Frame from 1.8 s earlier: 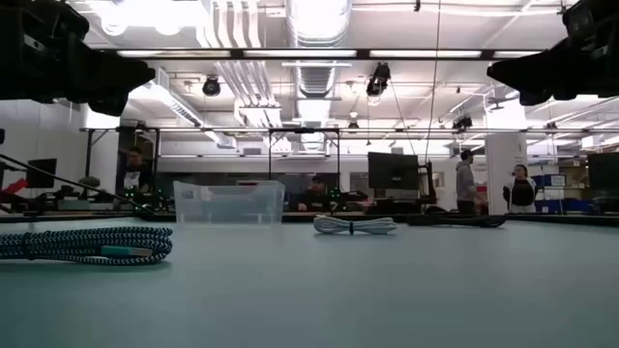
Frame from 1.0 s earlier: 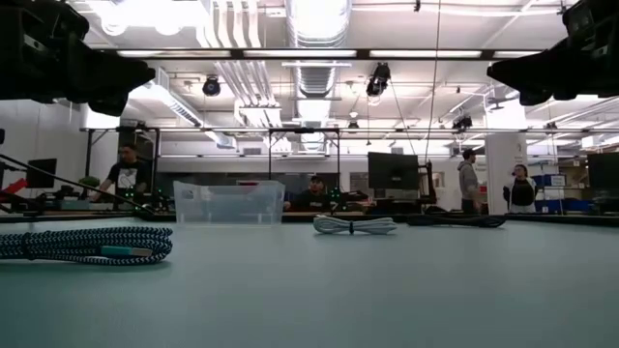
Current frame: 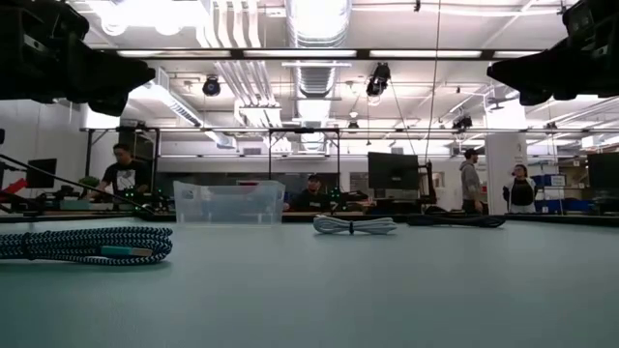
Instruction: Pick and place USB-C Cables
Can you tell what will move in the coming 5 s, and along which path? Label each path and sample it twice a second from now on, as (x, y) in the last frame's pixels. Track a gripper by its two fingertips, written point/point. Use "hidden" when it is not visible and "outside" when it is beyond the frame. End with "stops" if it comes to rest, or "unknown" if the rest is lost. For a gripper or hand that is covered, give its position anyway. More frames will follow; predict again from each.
robot's left gripper: (151, 80)/(145, 77) (151, 80)/(145, 77) (151, 80)/(145, 77) (150, 53)/(145, 48) (140, 4)/outside (139, 3)/outside outside stops
robot's right gripper: (491, 87)/(487, 88) (491, 87)/(487, 88) (491, 87)/(487, 88) (491, 87)/(487, 88) (489, 68)/(486, 72) (498, 8)/(494, 15) (486, 21)/(483, 27) (470, 28)/(467, 34) (457, 46)/(455, 52) (426, 38)/(425, 44) (377, 49)/(379, 52)

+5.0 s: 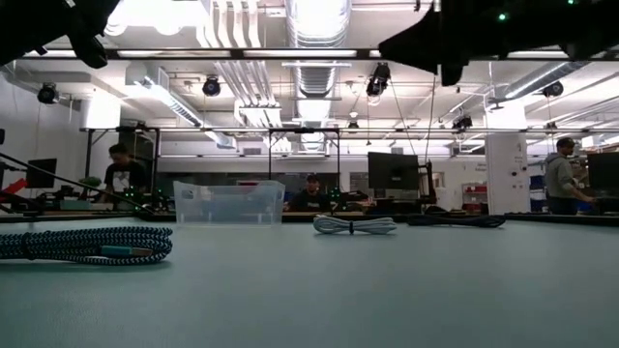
white coiled USB-C cable: (355, 225) (355, 225) (355, 225) (355, 225) (355, 225) (355, 225) (356, 225) (356, 224) (357, 224) (358, 223) (344, 204)
robot's right gripper: (377, 49)/(379, 52) (362, 78)/(364, 80) (372, 108)/(374, 110) (368, 144)/(370, 144) (360, 182)/(362, 180) (367, 217)/(369, 213) (372, 228)/(374, 224) (373, 231)/(375, 227) (374, 231)/(375, 229) (375, 230)/(375, 230) (369, 213)/(369, 213)

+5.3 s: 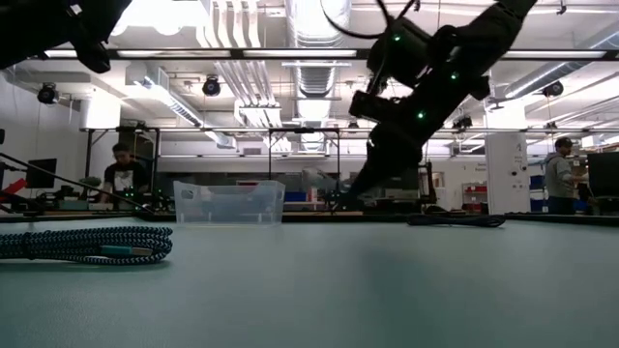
white coiled USB-C cable: (334, 189) (324, 122) (335, 97) (338, 78) (342, 49) (342, 33) (339, 25) (339, 26) (338, 29) stops
robot's left gripper: outside (145, 2)/outside outside outside outside outside (271, 4)/outside (301, 29)/(312, 20) (326, 23)/(335, 13) (328, 22)/(333, 17) (330, 21)/(331, 20)
robot's right gripper: (352, 189)/(352, 189) (329, 136)/(329, 136) (340, 111)/(340, 111) (338, 93)/(338, 93) (340, 67)/(340, 67) (336, 47)/(336, 47) (334, 46)/(334, 46) (333, 48)/(333, 48) (332, 51)/(332, 51) (332, 52)/(332, 52) (330, 56)/(331, 59)

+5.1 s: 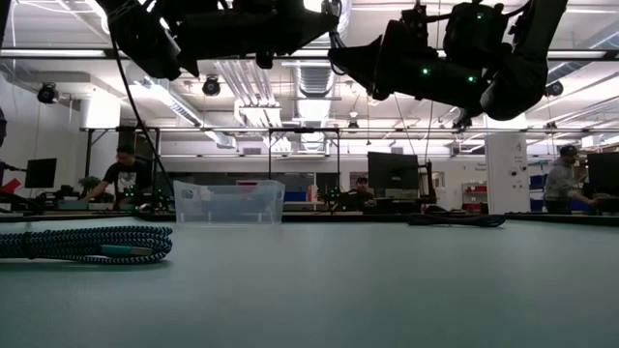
white coiled USB-C cable: (335, 33) (321, 48) (293, 67) (264, 93) (240, 128) (233, 159) (235, 169) (240, 181) (238, 196) (235, 202) (235, 204)
robot's left gripper: (330, 21)/(331, 20) (320, 36)/(320, 35) (297, 49)/(297, 49) (271, 88)/(271, 88) (247, 132)/(247, 132) (242, 160)/(242, 161) (245, 167)/(245, 167) (245, 179)/(245, 180) (247, 193)/(247, 193) (243, 201)/(243, 202) (245, 201)/(244, 201)
robot's right gripper: (330, 55)/(331, 60) (335, 53)/(339, 61) (357, 48)/(360, 55) (362, 48)/(365, 55) (363, 53)/(366, 60) (363, 54)/(366, 61) stops

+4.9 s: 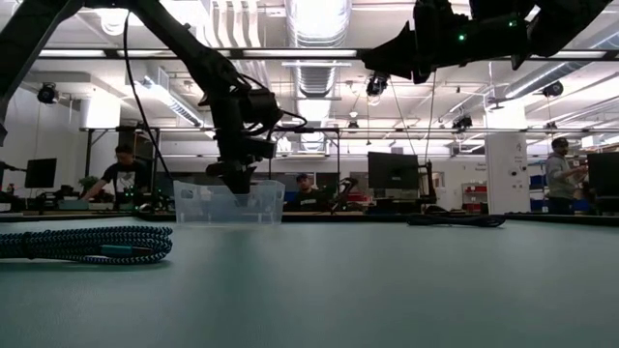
white coiled USB-C cable: (235, 203) (231, 214) stops
robot's left gripper: (245, 201)/(245, 201) (239, 211)/(238, 212) (240, 210)/(240, 211) (242, 209)/(239, 212) (241, 193)/(238, 196) (252, 120)/(252, 123) (254, 87)/(253, 86) (267, 75)/(267, 73) (271, 69)/(271, 67) stops
robot's right gripper: (363, 58)/(366, 64) (364, 59)/(366, 65) (364, 59)/(366, 65) (364, 59)/(366, 65) (364, 59)/(366, 65) (364, 60)/(366, 67) (368, 84)/(372, 91) (391, 132)/(400, 137) (428, 184)/(439, 185) (430, 215)/(440, 214) (431, 225)/(437, 224)

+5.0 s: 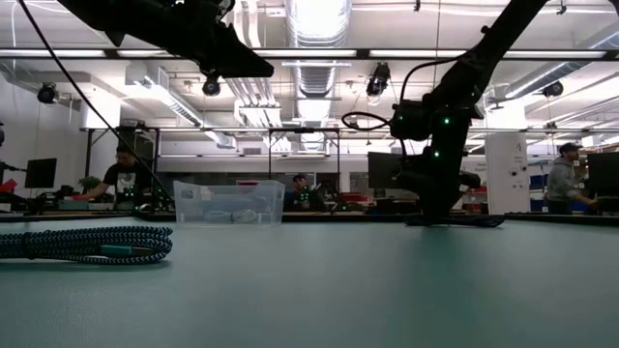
black coiled USB-C cable: (454, 220) (453, 218) (426, 198) (388, 158) (353, 102) (344, 85) (343, 75) (343, 73) (344, 73) (344, 76) (342, 84)
robot's left gripper: (270, 70)/(271, 68) (270, 70)/(271, 68) (271, 69)/(271, 67) (281, 66)/(282, 64) (308, 69)/(310, 66) (324, 79)/(328, 72) (339, 75)/(344, 64) (350, 76)/(355, 68) (352, 75)/(353, 73) (351, 77)/(352, 76) (348, 86)/(348, 85)
robot's right gripper: (431, 225)/(437, 224) (433, 219)/(433, 219) (417, 197)/(417, 197) (359, 136)/(359, 136) (345, 83)/(345, 83) (338, 64)/(338, 64) (337, 55)/(337, 55) (337, 52)/(337, 53) (337, 52)/(337, 53) (338, 47)/(337, 55) (353, 20)/(350, 34)

